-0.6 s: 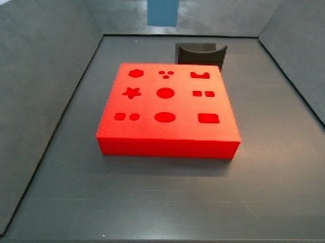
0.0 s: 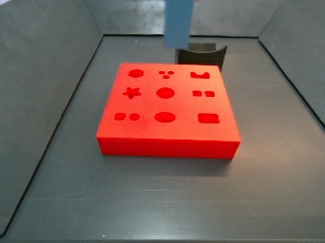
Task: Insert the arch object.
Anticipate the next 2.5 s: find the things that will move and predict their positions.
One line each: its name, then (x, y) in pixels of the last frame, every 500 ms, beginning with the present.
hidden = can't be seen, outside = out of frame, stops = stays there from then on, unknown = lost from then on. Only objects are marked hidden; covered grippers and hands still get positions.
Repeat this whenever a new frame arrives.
blue arch block: (178, 21) (188, 31) (199, 41) (209, 51) (206, 52) (205, 53)

